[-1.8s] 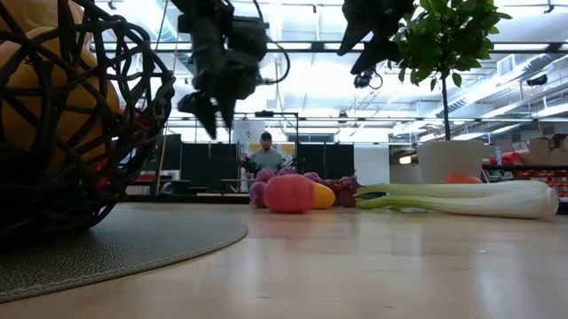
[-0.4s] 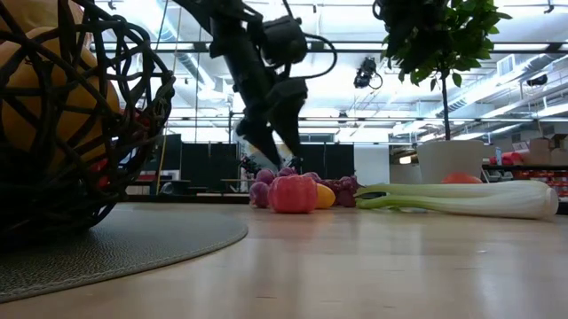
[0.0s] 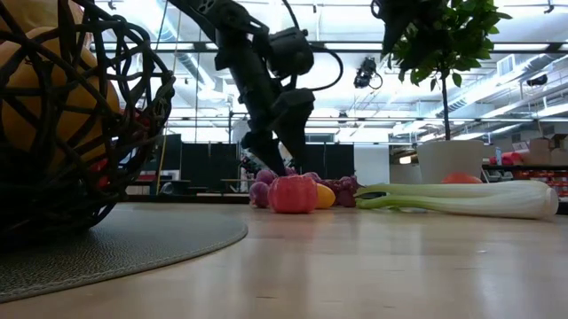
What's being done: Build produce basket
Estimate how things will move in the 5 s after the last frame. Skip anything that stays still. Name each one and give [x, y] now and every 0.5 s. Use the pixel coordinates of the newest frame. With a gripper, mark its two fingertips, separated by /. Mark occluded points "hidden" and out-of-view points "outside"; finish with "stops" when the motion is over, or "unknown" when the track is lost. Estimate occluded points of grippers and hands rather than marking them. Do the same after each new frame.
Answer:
red apple: [293, 194] [297, 192] [295, 187] [283, 166] [236, 114] [169, 28] hidden hidden hidden [51, 16] [51, 16]
robot's left gripper: [285, 176]/[306, 166] [293, 189]/[313, 180] [288, 187]/[305, 180] [283, 159]/[295, 151] [237, 113]/[249, 100] [144, 20]/outside outside outside outside [195, 42]/outside [235, 36]/outside
robot's right gripper: [385, 55]/[403, 72] [382, 54]/[400, 72] [383, 55]/[399, 71] [383, 56]/[397, 72] [377, 53]/[389, 69] [375, 46]/[385, 64] [379, 32]/[384, 54] [364, 26]/[372, 48] [370, 90]/[381, 103] [411, 144]/[434, 147] [364, 139]/[387, 150]

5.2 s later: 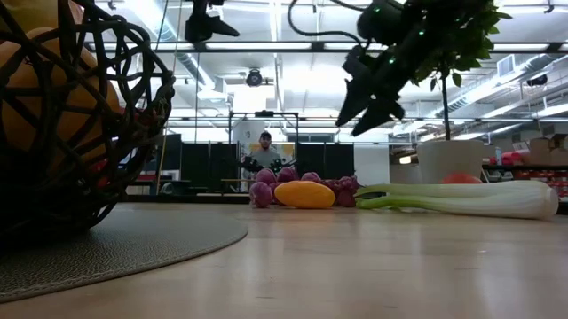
yellow-orange mango: [304, 195] [304, 195] [305, 194] [306, 192] [305, 184] [303, 176] [276, 130] [231, 58] [199, 7] hidden hidden
robot's left gripper: [239, 34]/outside [235, 43]/[249, 3] [233, 46]/[251, 8] [234, 46]/[251, 8] [234, 43]/[251, 4] [206, 69]/[230, 43] [178, 68]/[197, 49] [169, 51]/[183, 31] [149, 12]/outside outside outside
robot's right gripper: [338, 125]/[354, 135] [318, 161]/[324, 164] [313, 175]/[316, 180] [319, 186]/[320, 188] [316, 192]/[320, 193] [312, 189]/[317, 193] [281, 112]/[293, 126] [233, 42]/[255, 70] outside/[218, 7] outside outside

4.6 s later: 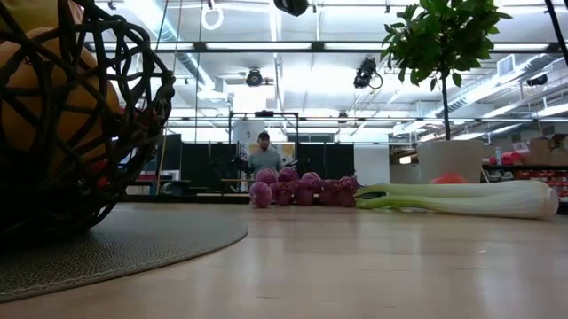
red apple: [51, 16] [51, 16] [51, 16] [51, 16] [26, 19] [5, 21] stops
robot's left gripper: outside outside outside outside outside outside [176, 25]/outside [243, 72]/[257, 51] [282, 131]/[297, 112] [338, 117]/[352, 97] [315, 139]/[333, 126]
robot's right gripper: outside outside outside outside outside [233, 20]/[265, 62] [289, 74]/[316, 91] [327, 62]/[350, 77] [378, 41]/[400, 54] [417, 31]/[440, 46] [418, 24]/[443, 40]

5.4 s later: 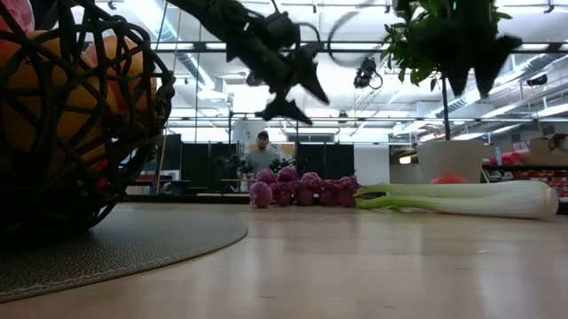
orange-red tomato: [450, 191] [450, 191] [450, 191] [451, 191] [454, 191] [456, 191] [447, 190] [419, 175] [374, 122] [338, 57] [332, 19]
robot's left gripper: [314, 124]/[329, 104] [308, 63]/[319, 35] [291, 58]/[302, 27] [285, 40]/[294, 4] [283, 39]/[294, 4] [283, 41]/[296, 7] [301, 27]/outside [301, 30]/[316, 0] [300, 32]/[314, 5] [313, 15]/outside [307, 20]/outside
robot's right gripper: [458, 93]/[483, 96] [436, 142]/[473, 142] [424, 157]/[469, 159] [434, 174]/[483, 175] [433, 186]/[481, 190] [431, 190]/[476, 195] [432, 197]/[472, 200] [392, 172]/[427, 187] [357, 125]/[386, 148] [323, 28]/[336, 64] [323, 1]/[332, 40]

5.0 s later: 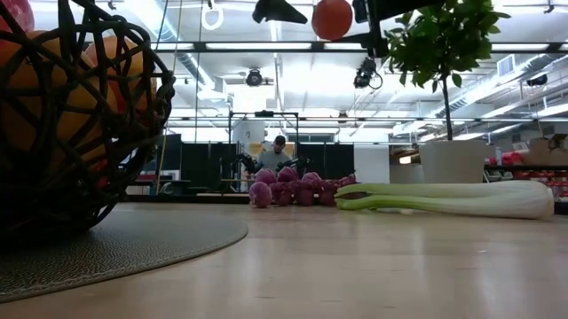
orange-red tomato: [332, 19] [326, 8] [320, 7] [313, 14] [270, 21] [205, 24] [128, 16] [48, 4] [27, 2] [25, 0] [33, 1]
robot's left gripper: [307, 20]/outside [321, 27]/outside [326, 18]/outside [325, 19]/outside [299, 50]/[315, 25] [207, 61]/[223, 35] [139, 32]/[153, 1] [43, 14]/outside [19, 60]/[28, 34] [15, 27]/outside [50, 20]/outside
robot's right gripper: [323, 1]/[332, 40] outside/[325, 29] outside/[321, 28] outside/[322, 30] outside/[320, 27] outside/[324, 32] outside/[321, 25] outside/[324, 24] outside/[325, 31] outside/[316, 18] outside/[245, 3]

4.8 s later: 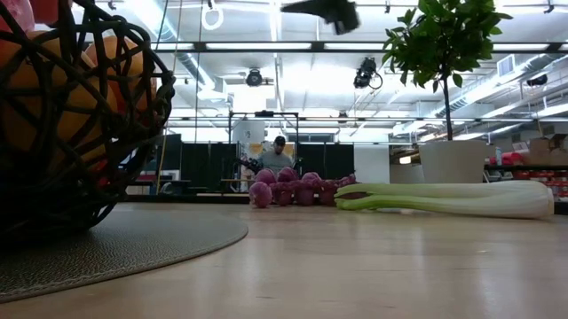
orange-red tomato: [34, 1] [32, 0] [109, 74] [132, 95] stops
celery stalk: [451, 199] [451, 199] [451, 199] [451, 199] [451, 199] [451, 199] [452, 198] [445, 196] [374, 118] [311, 33] hidden
robot's left gripper: [52, 24]/outside [32, 18]/outside outside outside [140, 7]/outside [178, 20]/outside [204, 22]/outside [209, 35]/outside [197, 46]/[231, 8] [219, 19]/outside outside
robot's right gripper: outside/[285, 11] outside outside outside [307, 64]/[328, 104] [468, 153]/[468, 153] [496, 201]/[497, 200] [488, 204]/[486, 206] [430, 144]/[428, 152] [310, 22]/[312, 37] outside

